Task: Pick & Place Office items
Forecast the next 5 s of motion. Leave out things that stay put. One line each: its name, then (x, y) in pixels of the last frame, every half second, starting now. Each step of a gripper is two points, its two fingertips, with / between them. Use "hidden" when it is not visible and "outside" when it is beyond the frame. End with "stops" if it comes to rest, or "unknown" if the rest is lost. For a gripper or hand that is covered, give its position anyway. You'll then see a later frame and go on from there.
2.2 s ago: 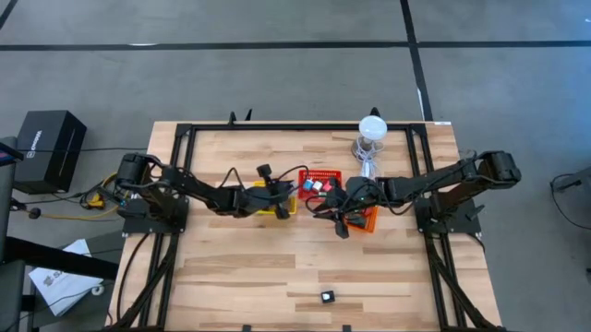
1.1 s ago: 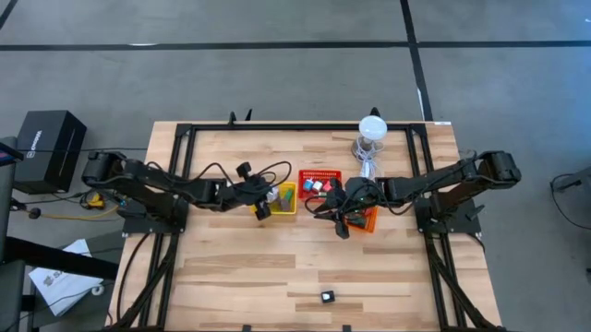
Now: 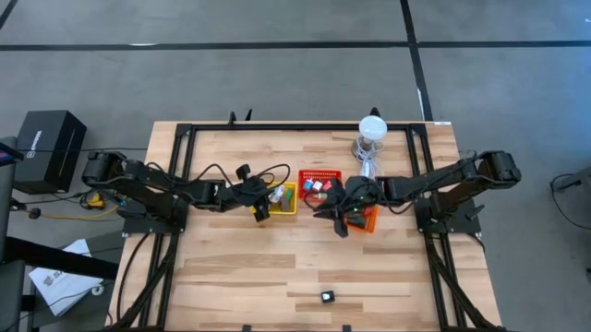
small black and white sharpener: (328, 297) (328, 297) (328, 297) (328, 297) (328, 297) (328, 297) (327, 297) (327, 278) (328, 259) hidden hidden
robot's right gripper: (314, 215)/(314, 211) (315, 228)/(314, 220) (323, 257)/(317, 241) (333, 291)/(326, 274) (331, 312)/(325, 294) (328, 304)/(326, 287) (328, 306)/(325, 289) (327, 301)/(324, 291) (325, 251)/(325, 242) (321, 197)/(322, 189) (321, 188)/(321, 180)

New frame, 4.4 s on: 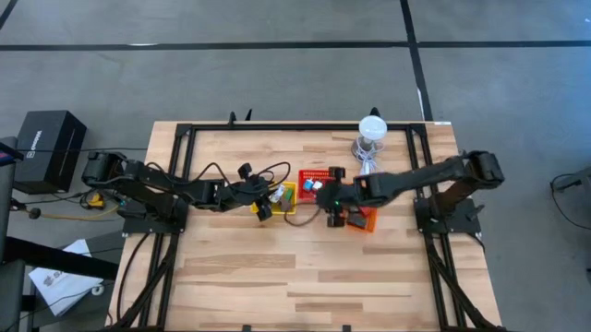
robot's left gripper: (275, 183)/(277, 189) (275, 180)/(278, 186) (275, 179)/(278, 185) (275, 180)/(278, 185) (269, 183)/(270, 184) (253, 184)/(253, 184) (240, 177)/(240, 177) (237, 176)/(238, 176) (236, 175)/(236, 175) (235, 174)/(235, 174) (235, 185)/(236, 185)
robot's right gripper: (320, 203)/(321, 194) (321, 186)/(322, 177) (319, 191)/(320, 177) (322, 195)/(320, 180) (337, 192)/(337, 185) (350, 196)/(350, 195) (367, 193)/(367, 193) (380, 194)/(380, 194) (375, 197)/(375, 197) stops

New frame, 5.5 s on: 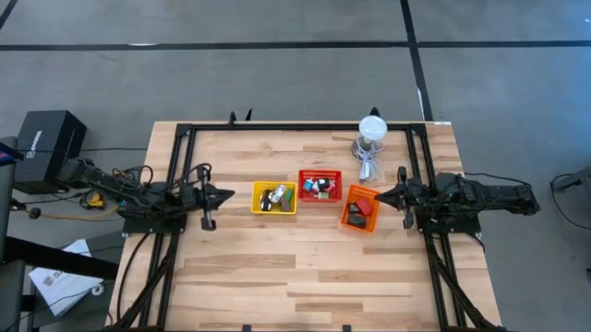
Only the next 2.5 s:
robot's left gripper: (235, 192)/(235, 192) (223, 194)/(223, 194) (226, 200)/(226, 200) (234, 212)/(234, 212) stops

